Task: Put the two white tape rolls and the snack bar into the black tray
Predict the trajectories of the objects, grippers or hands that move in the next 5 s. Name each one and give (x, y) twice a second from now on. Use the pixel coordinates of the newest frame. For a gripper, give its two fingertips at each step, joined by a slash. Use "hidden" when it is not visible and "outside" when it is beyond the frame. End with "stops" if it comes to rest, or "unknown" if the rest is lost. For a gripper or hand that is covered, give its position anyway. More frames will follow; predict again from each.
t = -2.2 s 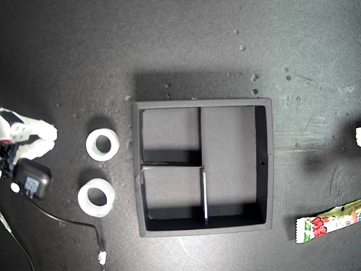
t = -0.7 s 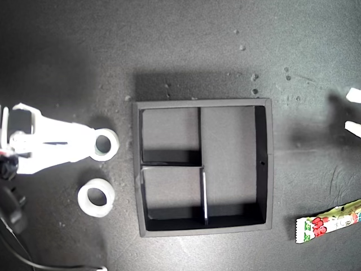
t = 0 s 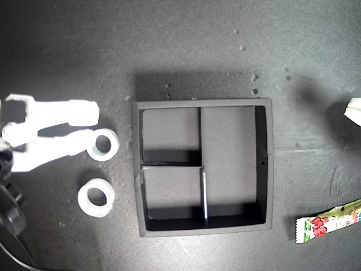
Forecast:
small white tape roll: (103, 145) (103, 145) (103, 145) (102, 144) (124, 159) (152, 178) (167, 190) (174, 197) (180, 205) stops
colorful wrapped snack bar: (354, 214) (354, 214) (354, 214) (354, 214) (354, 214) (354, 214) (353, 216) (352, 218) (350, 221) (352, 197) (345, 182)
left gripper: (98, 113)/(94, 136) (113, 159)/(94, 175) (102, 148)/(87, 162) (101, 145)/(91, 155) (123, 159)/(112, 168) (151, 177)/(138, 185) (166, 188)/(153, 197) (173, 195)/(159, 204) (179, 202)/(166, 212) (153, 188)/(137, 201) (72, 192)/(59, 205)
right gripper: (350, 103)/(345, 113) (349, 111)/(345, 121) (356, 176)/(353, 183) (352, 178)/(349, 185) (346, 186)/(348, 202) (339, 195)/(347, 224) (336, 203)/(345, 232) (335, 209)/(343, 232) (335, 215)/(341, 231) (333, 189)/(340, 205) (327, 183)/(338, 179)

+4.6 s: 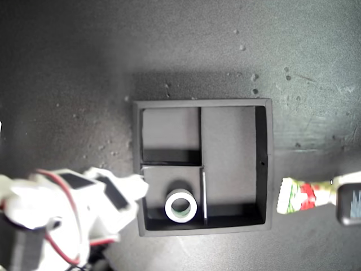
large white tape roll: hidden (96, 198) (96, 198) (96, 198) (88, 192) (115, 167) (151, 148) (180, 136) (179, 141) (179, 145) (179, 145)
colorful wrapped snack bar: (353, 190) (343, 180) (323, 180) (291, 173) (260, 165) (243, 161) (240, 160) stops
left gripper: (144, 185)/(129, 198) (54, 194)/(41, 207) (80, 202)/(64, 216) (96, 198)/(78, 213) (89, 192)/(78, 204) (115, 169)/(101, 178) (150, 150)/(137, 159) (165, 135)/(156, 146) (106, 129)/(101, 141) (59, 125)/(57, 138) (63, 129)/(60, 140)
right gripper: (333, 181)/(340, 197) (326, 184)/(337, 174) (310, 181)/(324, 190) (278, 176)/(292, 186) (247, 169)/(260, 177) (232, 171)/(246, 175) (267, 222)/(281, 222) (310, 257)/(321, 258) (334, 186)/(339, 195) (352, 129)/(351, 143) (345, 126)/(345, 136)

